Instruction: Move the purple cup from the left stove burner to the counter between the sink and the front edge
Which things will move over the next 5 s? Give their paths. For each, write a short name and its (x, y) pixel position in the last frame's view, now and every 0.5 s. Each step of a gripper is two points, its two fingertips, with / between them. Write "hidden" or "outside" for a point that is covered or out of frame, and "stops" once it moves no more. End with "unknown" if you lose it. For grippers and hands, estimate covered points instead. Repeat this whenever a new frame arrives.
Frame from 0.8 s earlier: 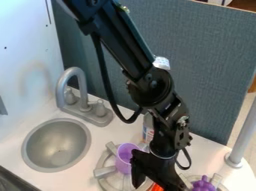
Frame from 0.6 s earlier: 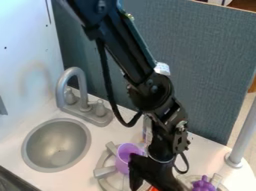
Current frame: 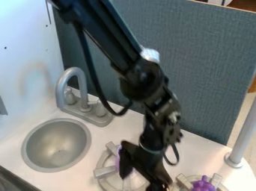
purple cup: (128, 159) (128, 159) (128, 159) (128, 159) (125, 156) (110, 154) (81, 163) (72, 168) (73, 173) (72, 176) (72, 176)
black robot gripper: (123, 178)/(152, 190) (123, 160)/(144, 181) (124, 156)/(142, 178) (123, 159)/(137, 177) (123, 161)/(131, 173) (111, 162)/(117, 172) (83, 168)/(90, 178) (74, 173)/(81, 182) (73, 177)/(84, 184) (70, 167)/(93, 175) (109, 182)/(135, 190)

